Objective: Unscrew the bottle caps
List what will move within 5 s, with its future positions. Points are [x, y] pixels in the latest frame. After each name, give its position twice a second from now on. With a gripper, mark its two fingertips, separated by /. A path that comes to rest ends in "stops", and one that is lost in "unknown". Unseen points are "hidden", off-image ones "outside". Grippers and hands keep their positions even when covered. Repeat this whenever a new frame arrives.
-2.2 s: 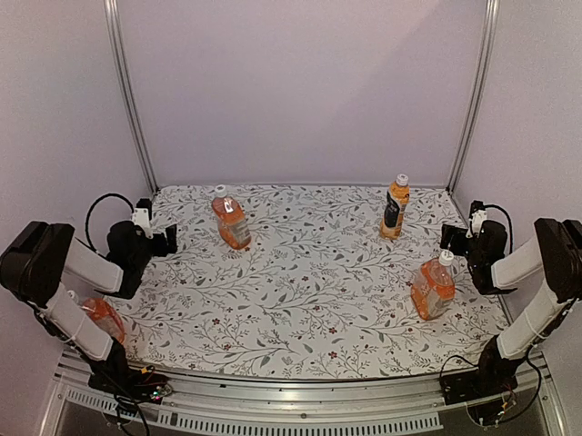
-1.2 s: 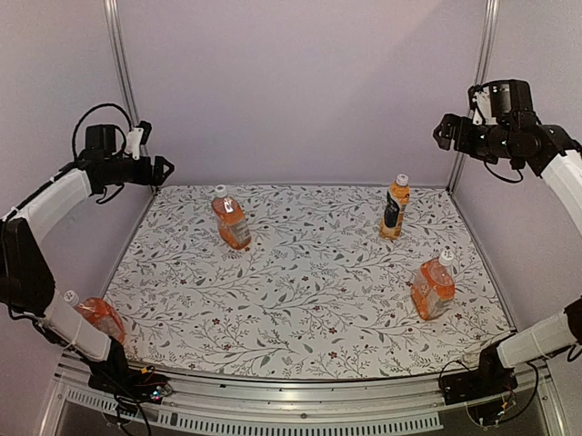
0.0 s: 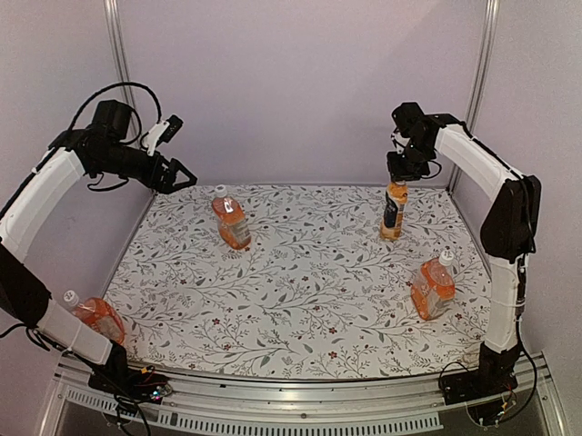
slim orange bottle with dark label: [394, 209] [339, 204] [261, 201] [239, 193] [230, 189] [226, 195] [222, 196] [218, 209] [211, 239] [214, 248] [222, 216]
white bottle cap: hidden hidden [290, 170] [282, 165] [273, 167] [269, 183] [266, 185] [263, 197] [261, 227] [265, 235] [269, 203]
robot's left gripper: [175, 172]/[196, 182] [190, 175]/[205, 193] [217, 180]/[224, 229] [231, 181]/[239, 213] [225, 181]/[231, 205] [219, 183]/[223, 207] [218, 181]/[221, 204] [217, 189]/[220, 212] [217, 242]/[212, 267] [221, 247]/[217, 270] [225, 197]/[229, 219]
robot's right gripper: [395, 179]/[402, 179] [358, 170]/[366, 171] [286, 166]/[293, 170] [268, 154]/[275, 160] [263, 156]/[285, 170] [271, 176]/[291, 184] [268, 181]/[275, 185] [263, 193]/[269, 195] [262, 243]/[264, 230] [269, 271]/[264, 224] [279, 193]/[308, 179]

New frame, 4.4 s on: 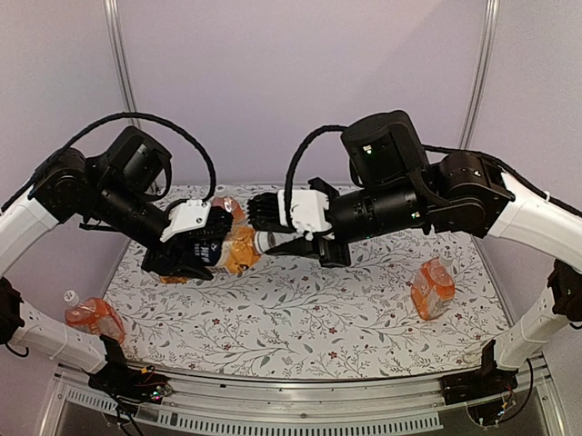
slim orange bottle with dark label: [212, 254] [220, 223] [227, 197] [227, 197] [227, 199] [227, 199] [223, 212] [216, 260] [223, 245] [229, 222] [229, 207]
white bottle cap: [264, 242] [268, 210] [271, 183] [271, 183] [272, 185] [271, 184] [268, 199] [266, 253] [272, 239] [277, 215] [276, 197]
robot's left gripper: [217, 254]/[212, 277] [226, 205]/[229, 229] [221, 186]/[226, 208] [221, 186]/[226, 209] [222, 187]/[226, 209] [222, 187]/[226, 209] [222, 199]/[225, 222] [220, 261]/[213, 284] [223, 257]/[217, 280] [228, 206]/[230, 228] [226, 191]/[229, 212]
robot's right gripper: [267, 255]/[265, 235] [275, 218]/[299, 185] [262, 179]/[277, 185] [261, 187]/[275, 195] [271, 180]/[282, 188] [269, 188]/[276, 192] [267, 200]/[273, 202] [268, 269]/[268, 252] [269, 284]/[273, 222] [291, 185]/[316, 174] [274, 186]/[285, 190]

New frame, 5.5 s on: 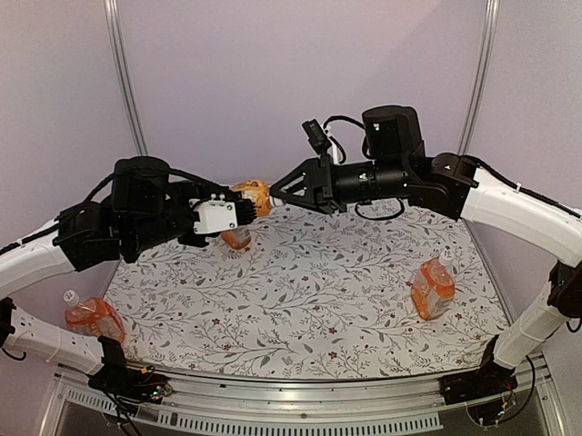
slim orange bottle with dark label: [229, 207] [229, 209] [217, 251] [219, 265] [222, 240] [226, 216] [226, 211] [218, 250] [208, 258] [200, 206] [198, 205]
white bottle cap: [276, 197] [276, 198] [265, 243] [271, 257] [274, 229] [274, 203] [272, 198] hidden hidden hidden hidden
robot's left gripper: [226, 190]/[229, 212] [226, 192]/[229, 213] [222, 252]/[218, 275] [227, 265]/[220, 288] [228, 232]/[228, 255] [226, 199]/[230, 221] [224, 197]/[228, 219] [225, 259]/[219, 281] [216, 261]/[214, 282] [198, 202]/[205, 219] [197, 204]/[205, 221]
robot's right gripper: [273, 191]/[282, 196] [274, 196]/[279, 199] [263, 255]/[267, 243] [271, 264]/[269, 247] [280, 230]/[304, 176] [269, 193]/[284, 195] [270, 196]/[277, 198] [271, 279]/[275, 264] [307, 248]/[311, 235] [325, 289]/[333, 284] [320, 317]/[341, 305]

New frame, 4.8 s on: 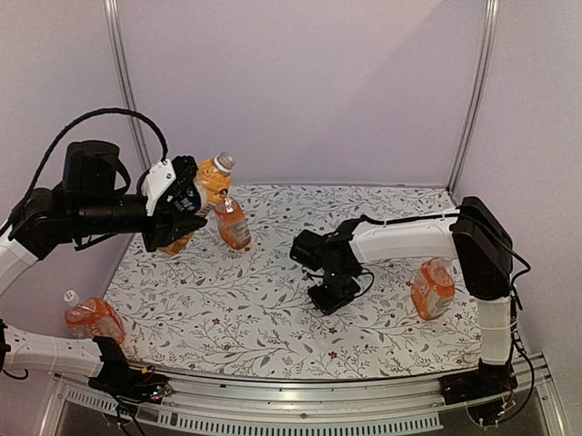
slim orange bottle with dark label: [197, 203] [198, 210] [199, 216] [226, 216] [255, 216] [313, 205] [324, 208] [334, 211] stops
robot's left gripper: [197, 203]/[205, 221] [200, 209]/[206, 228] [208, 219]/[209, 239] [207, 218]/[208, 239] [203, 201]/[208, 252] [187, 217]/[206, 255] [175, 244]/[200, 270] [172, 240]/[198, 266] stops
robot's right gripper: [327, 312]/[334, 307] [296, 290]/[327, 270] [243, 158]/[259, 140] [213, 177]/[219, 170] [224, 182]/[231, 177] [328, 172]/[338, 169] [334, 183]/[344, 182] [328, 182]/[341, 180] [320, 187]/[351, 182] stops

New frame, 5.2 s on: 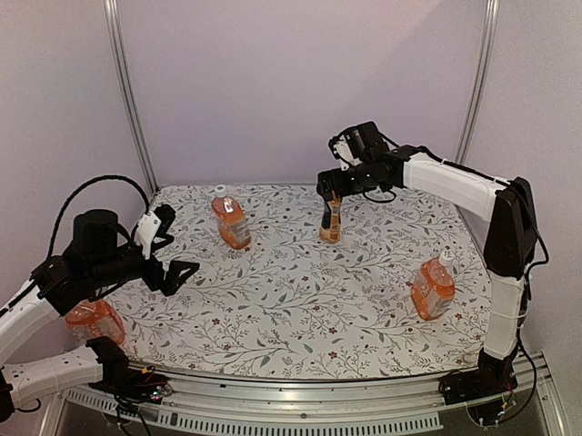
wide clear bottle with orange label: [433, 287] [433, 287] [433, 287] [434, 287] [437, 286] [388, 272] [288, 267] [262, 252] [254, 233] [252, 227] [250, 228]
robot's left gripper: [173, 240]/[198, 266] [171, 238]/[197, 265] [173, 239]/[198, 265] [175, 239]/[199, 264] [175, 238]/[199, 264] [188, 224]/[205, 256] [254, 234]/[253, 282] [258, 251]/[258, 268] [246, 220]/[249, 240] [244, 213]/[247, 233] [242, 215]/[244, 234]
robot's right gripper: [321, 189]/[351, 182] [391, 199]/[428, 191] [438, 253]/[471, 245] [440, 256]/[453, 254] [449, 259]/[453, 258] [409, 241]/[416, 240] [319, 236]/[324, 231] [303, 224]/[307, 219] [301, 214]/[321, 214] [303, 216]/[312, 218] [300, 220]/[306, 222]

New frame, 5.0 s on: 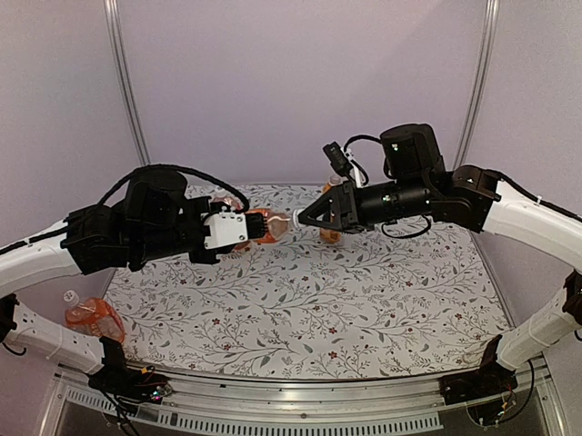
wide clear bottle with orange label: [250, 228] [251, 230] [253, 234] [252, 269] [258, 272] [260, 253] [260, 242] [259, 239] [257, 242] [257, 267] [258, 276]
robot's left gripper: [242, 215]/[244, 234] [243, 216]/[245, 235] [245, 221]/[247, 241] [249, 261]/[247, 281] [255, 264]/[253, 283] [254, 237]/[255, 256] [253, 228]/[254, 247] [253, 225]/[255, 244] [250, 228]/[252, 247] [253, 259]/[252, 279] [255, 266]/[252, 285]
robot's right gripper: [301, 220]/[307, 221] [297, 222]/[305, 224] [299, 227]/[305, 228] [308, 264]/[310, 252] [318, 271]/[317, 240] [342, 220]/[367, 191] [314, 212]/[331, 215] [307, 230]/[320, 233] [305, 235]/[311, 236] [312, 266]/[315, 255] [315, 271]/[316, 257]

